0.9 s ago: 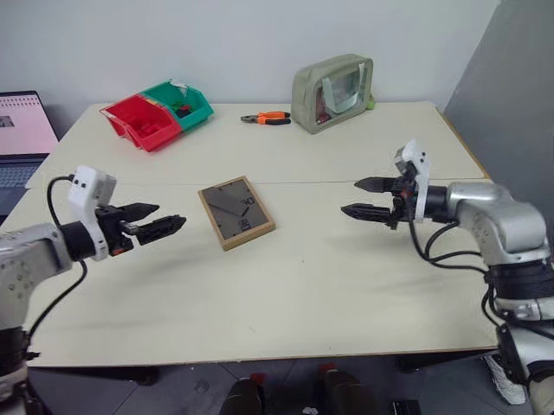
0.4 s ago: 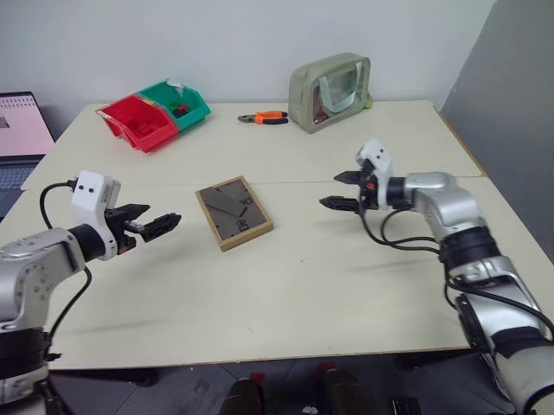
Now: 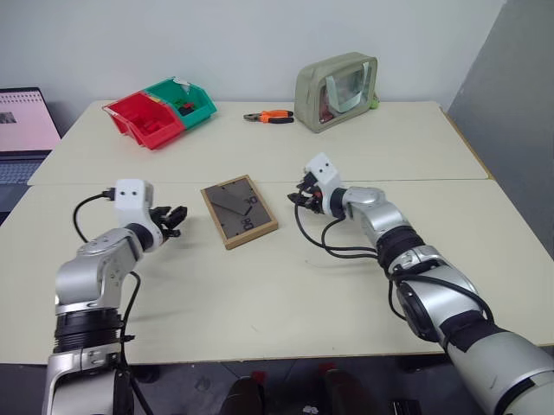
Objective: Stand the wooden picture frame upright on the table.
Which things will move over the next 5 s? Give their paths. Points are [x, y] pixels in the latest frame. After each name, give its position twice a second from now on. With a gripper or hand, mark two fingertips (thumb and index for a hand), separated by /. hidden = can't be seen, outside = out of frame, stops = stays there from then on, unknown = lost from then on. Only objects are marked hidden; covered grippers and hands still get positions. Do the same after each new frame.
wooden picture frame: [239, 212] [237, 212] [246, 218] [274, 231] [281, 236] [280, 239] [270, 261] [267, 265] [267, 265] [258, 265] [257, 267]
left gripper: [187, 208]/[171, 207] [206, 217]/[196, 216] [221, 226]/[214, 225] [248, 252]/[243, 252] [255, 249]/[250, 249] [255, 240]/[248, 239] [236, 274]/[230, 273] [222, 302]/[217, 298] [232, 285]/[228, 283] [256, 279]/[250, 281] [268, 287]/[263, 286]
right gripper: [287, 195]/[297, 185] [273, 204]/[280, 197] [274, 223]/[279, 219] [298, 256]/[302, 247] [307, 248]/[311, 243] [309, 233]/[313, 232] [300, 246]/[304, 245] [308, 250]/[313, 248] [305, 252]/[310, 249] [289, 257]/[294, 255] [287, 259]/[291, 257]

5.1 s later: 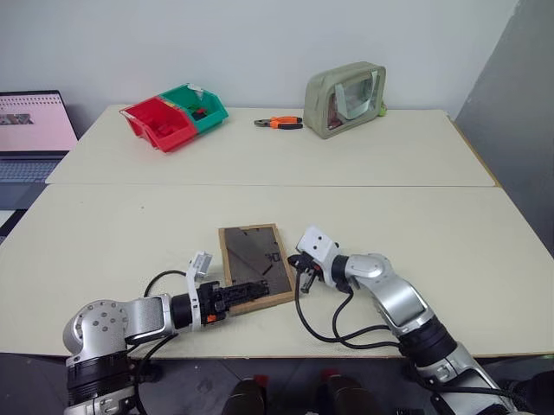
wooden picture frame: [257, 268] [267, 223] [273, 186] [277, 188] [283, 196] [286, 206] [284, 213] [281, 207] [277, 175] [247, 191] [255, 200]
left gripper: [269, 289]/[265, 287] [274, 250]/[268, 253] [276, 220]/[270, 225] [280, 225]/[274, 229] [278, 227]/[272, 231] [281, 229]/[274, 233] [281, 233]/[275, 239] [266, 223]/[260, 228] [205, 208]/[197, 207] [225, 238]/[190, 221] [223, 236]/[190, 220]
right gripper: [287, 259]/[292, 258] [319, 193]/[325, 186] [276, 174]/[291, 153] [261, 202]/[286, 177] [323, 214]/[338, 177] [317, 202]/[329, 163] [310, 197]/[309, 179] [307, 191]/[307, 181] [299, 188]/[299, 170] [260, 219]/[267, 211] [265, 245]/[271, 231]
human hand: outside [519, 224]/[529, 231] [540, 245]/[550, 254] outside outside [542, 233]/[549, 237] [545, 245]/[551, 252] outside outside [527, 218]/[532, 226] outside

